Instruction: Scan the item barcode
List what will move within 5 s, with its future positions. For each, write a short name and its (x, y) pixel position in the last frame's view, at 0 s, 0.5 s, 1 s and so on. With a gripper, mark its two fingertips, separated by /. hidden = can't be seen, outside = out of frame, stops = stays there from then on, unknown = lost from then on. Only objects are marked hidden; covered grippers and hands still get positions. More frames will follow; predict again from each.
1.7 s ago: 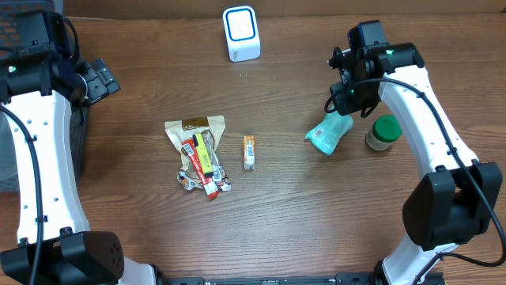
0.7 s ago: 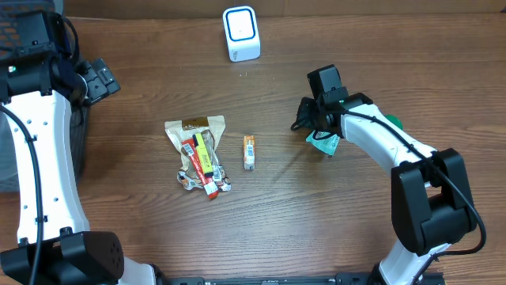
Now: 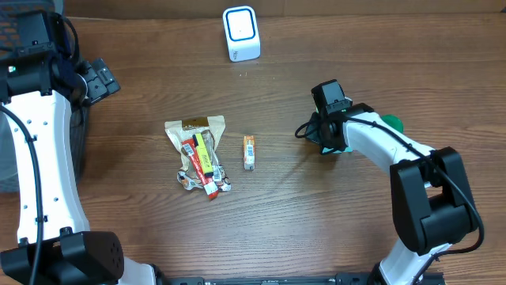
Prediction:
robot's right gripper: (320, 136)/(321, 137) (325, 133)/(331, 135) (288, 121)/(301, 123) (273, 127)/(309, 133) (273, 132)/(308, 138) (267, 136)/(299, 139) (261, 137)/(295, 138) stops

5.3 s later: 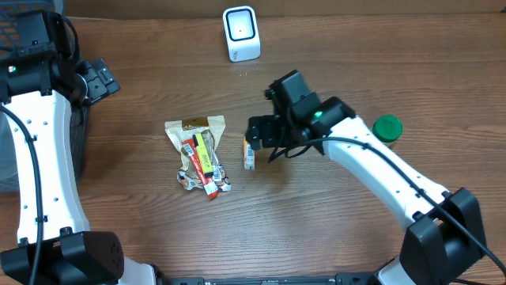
small orange tissue pack: (249, 152) (249, 152) (249, 152) (249, 152) (249, 153) (235, 155) (231, 155) (231, 155) (232, 155) (234, 149) (236, 143)
robot's right gripper: (246, 139)/(278, 136) (238, 147)/(265, 144) (238, 149)/(265, 146) (241, 150)/(262, 147) (236, 156)/(257, 155) (224, 161)/(243, 158) (231, 152)/(245, 149) (232, 153)/(244, 151) (239, 154)/(239, 154) (241, 151)/(241, 151) (243, 141)/(243, 141)

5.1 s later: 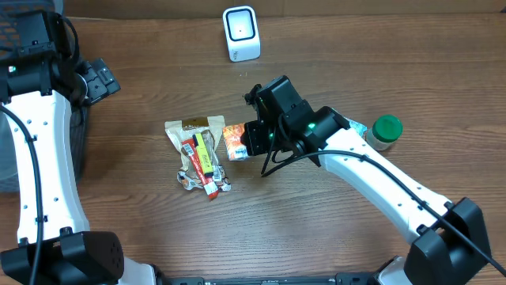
small orange tissue pack: (236, 142) (238, 140) (256, 111) (245, 5) hidden hidden hidden hidden (313, 139) (330, 154) (330, 154)
robot's right gripper: (244, 140)/(244, 140) (244, 139)/(244, 139) (264, 110)/(264, 110) outside outside (250, 24)/(250, 24) (251, 21)/(251, 21) (277, 25)/(277, 25) (319, 132)/(319, 132) (308, 135)/(333, 135) (237, 141)/(256, 142)

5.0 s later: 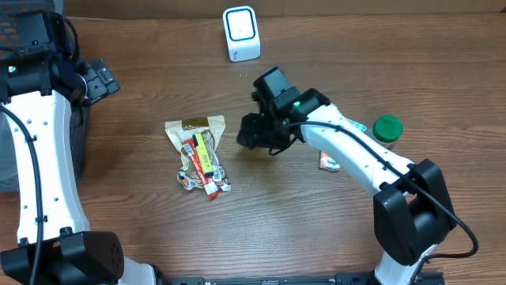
robot's right gripper: (240, 140)/(258, 141) (235, 141)/(254, 142) (229, 147)/(249, 147) (230, 146)/(250, 147) (230, 145)/(249, 145) (229, 146)/(249, 146) (227, 148)/(246, 148) (225, 149)/(245, 148) (224, 150)/(243, 149) (223, 150)/(242, 149) (210, 158)/(227, 155)

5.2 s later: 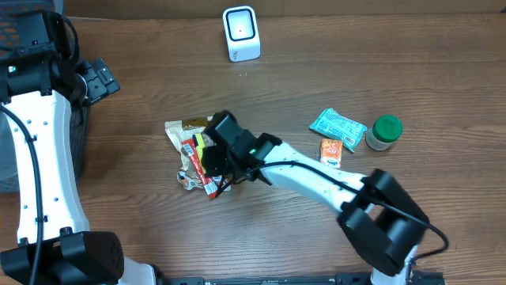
yellow highlighter: (203, 155) (206, 155) (206, 156) (206, 156) (206, 156) (205, 156) (205, 155) (205, 153) (206, 144) (203, 133) (200, 131)
robot's right gripper: (205, 162)/(221, 159) (205, 173)/(216, 170) (206, 173)/(215, 171) (204, 172)/(217, 168) (215, 162)/(224, 160) (212, 166)/(220, 164) (207, 176)/(216, 173) (209, 174)/(212, 174) (218, 159)/(221, 157) (226, 147)/(228, 146) (221, 140)/(223, 138)

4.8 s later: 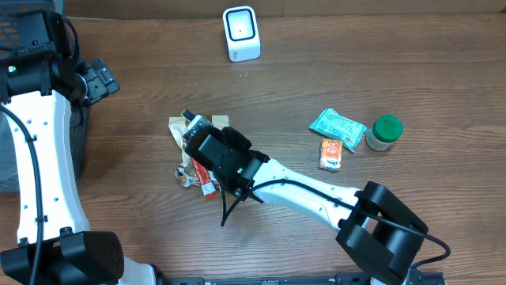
yellow highlighter: (202, 127) (199, 139) (200, 146) (208, 146) hidden (255, 155) (255, 156) (255, 156) (255, 156) (255, 157) (251, 160)
robot's right gripper: (220, 140)/(222, 138) (222, 146)/(223, 144) (225, 152)/(226, 149) (225, 156)/(228, 148) (219, 158)/(226, 145) (258, 122)/(269, 116) (281, 133)/(289, 133) (269, 162)/(277, 162) (255, 176)/(264, 175) (272, 140)/(278, 139) (271, 184)/(276, 183)

